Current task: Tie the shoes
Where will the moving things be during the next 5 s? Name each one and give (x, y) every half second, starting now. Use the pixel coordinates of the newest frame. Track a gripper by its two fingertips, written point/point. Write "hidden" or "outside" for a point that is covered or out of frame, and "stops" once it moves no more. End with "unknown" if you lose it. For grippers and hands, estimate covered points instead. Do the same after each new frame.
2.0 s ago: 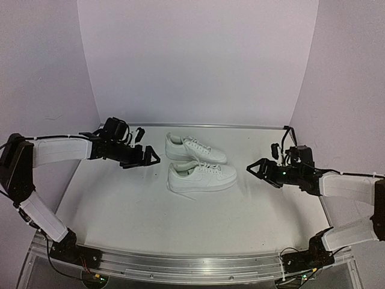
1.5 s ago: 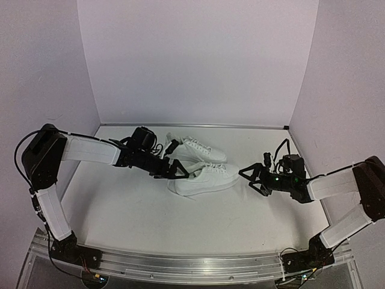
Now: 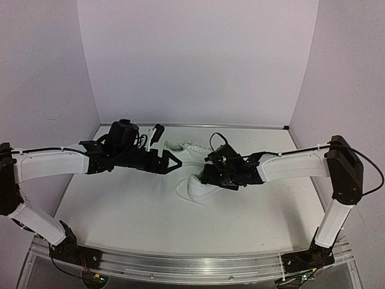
white sneaker: (209, 182) (211, 174) (209, 150) (214, 116) (218, 114) (213, 117) (205, 121) (201, 121) (211, 129) (208, 165) (198, 200)
white sneaker: (191, 154) (190, 156) (185, 161) stops
white shoelace: (194, 182) (195, 180) (196, 162) (204, 120) (213, 120) (207, 121) (198, 122) (193, 123) (196, 127) (189, 158) (178, 193)
left gripper: (182, 163)/(181, 166) (181, 162)/(180, 165) (177, 159)/(176, 162) (175, 161)/(175, 164) (198, 185)/(197, 188) (198, 179)/(201, 186) (191, 164)/(201, 177) (194, 163)/(199, 171) (191, 157)/(192, 159) (180, 165)/(180, 166) (167, 182)/(166, 184)
right gripper: (199, 176)/(202, 183) (205, 173)/(209, 177) (206, 147)/(210, 149) (211, 120)/(217, 122) (217, 117)/(227, 119) (217, 116)/(225, 119) (215, 115)/(220, 119) (213, 114)/(217, 117) (223, 124)/(227, 127) (213, 164)/(219, 166) (196, 200)/(204, 203)

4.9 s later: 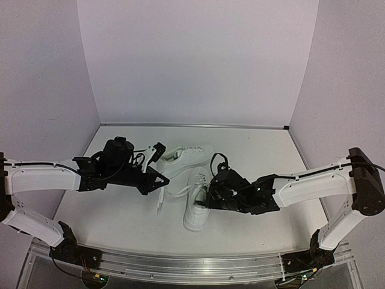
white shoelace: (179, 193) (172, 194) (171, 196) (171, 197) (171, 197) (171, 197) (171, 189) (181, 183) (191, 184) (195, 190) (199, 196)
left gripper: (169, 181)/(168, 182) (153, 189)/(151, 191) (143, 188)/(139, 193) (141, 188)/(137, 194) (145, 192)/(141, 196) (144, 194)/(141, 197) (140, 161)/(137, 164) (177, 125)/(176, 127) (204, 121)/(203, 124) (201, 134)/(198, 137) (197, 147)/(193, 150)
right gripper: (196, 202)/(205, 204) (198, 188)/(204, 199) (202, 179)/(209, 193) (200, 176)/(208, 191) (199, 175)/(208, 190) (202, 173)/(211, 189) (203, 173)/(212, 189) (227, 164)/(232, 168) (243, 162)/(246, 162) (240, 168)/(244, 175) (236, 174)/(242, 187)

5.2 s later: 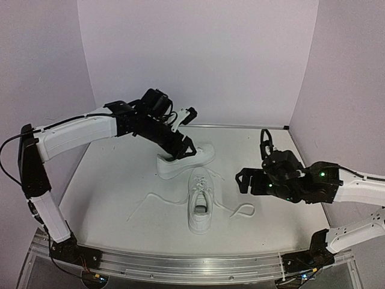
left gripper: (196, 152)/(192, 155) (173, 200)/(170, 204) (177, 208)/(173, 210) (177, 206)/(173, 209) (179, 202)/(176, 205) (181, 201)/(178, 203) (184, 202)/(181, 204) (185, 204)/(182, 206) (183, 199)/(181, 200) (189, 184)/(189, 187) (191, 183)/(190, 185)
right gripper: (235, 176)/(241, 191) (225, 181)/(233, 196) (217, 187)/(227, 197) (218, 184)/(229, 194) (220, 189)/(231, 198) (222, 190)/(233, 200) (223, 190)/(233, 200) (223, 190)/(234, 200) (223, 190)/(234, 200) (219, 188)/(231, 197) (199, 180)/(202, 183)

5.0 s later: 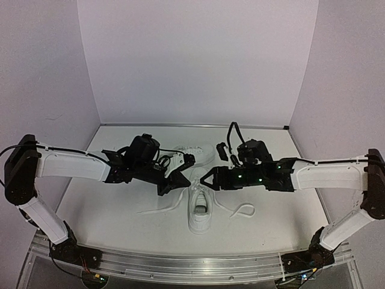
left gripper: (191, 183)/(190, 185) (191, 184)/(190, 186) (190, 183)/(189, 187) (192, 176)/(192, 182) (194, 171)/(195, 178) (195, 176)/(194, 179) (195, 176)/(194, 179) (195, 178)/(195, 181) stops
right gripper: (200, 180)/(202, 183) (192, 179)/(194, 182) (194, 181)/(194, 183) (195, 177)/(195, 179) (195, 173)/(196, 176) (199, 175)/(202, 179) (230, 193)/(239, 202) (233, 194)/(238, 207) (233, 197)/(237, 210) (231, 200)/(235, 211) (233, 208)/(235, 214)

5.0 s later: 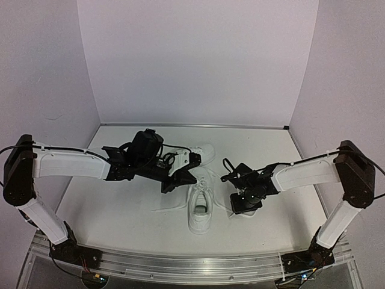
white shoelace: (206, 197) (206, 197) (205, 195) (199, 182) (185, 186) (177, 190) (178, 197) stops
left gripper: (197, 181)/(196, 183) (197, 180)/(196, 182) (196, 179)/(196, 181) (199, 189)/(198, 191) (195, 204)/(194, 206) (195, 208)/(194, 210) (195, 202)/(193, 204) (192, 187)/(191, 189) (194, 179)/(193, 181) stops
right gripper: (233, 208)/(235, 214) (232, 210)/(234, 213) (237, 188)/(239, 191) (208, 120)/(210, 123) (141, 148)/(142, 152) (118, 162)/(120, 166) (148, 149)/(150, 153) (194, 136)/(195, 140) (168, 203)/(180, 216) (140, 223)/(145, 239) (134, 231)/(132, 248)

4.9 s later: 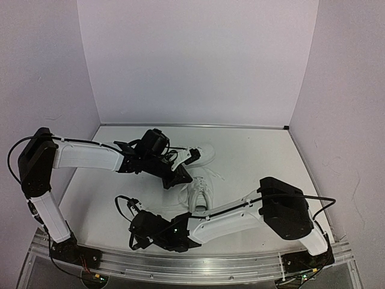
white shoelace: (179, 198) (179, 198) (179, 198) (183, 195) (187, 193) (190, 189) (196, 190) (198, 192) (198, 193) (197, 195) (199, 197)
left gripper: (192, 179)/(192, 182) (193, 179)/(192, 182) (193, 179)/(192, 182) (193, 178)/(192, 180) (193, 176)/(192, 178) (193, 175)/(192, 177) (190, 173)/(190, 175) (188, 172)/(187, 174) stops
right gripper: (135, 231)/(133, 248) (131, 232)/(123, 246) (132, 225)/(124, 238) (147, 197)/(149, 201) (174, 185)/(175, 188) (192, 167)/(193, 170) (232, 168)/(232, 172) (255, 185)/(255, 188) (265, 205)/(266, 208) (249, 215)/(250, 218) (250, 220)/(253, 227)

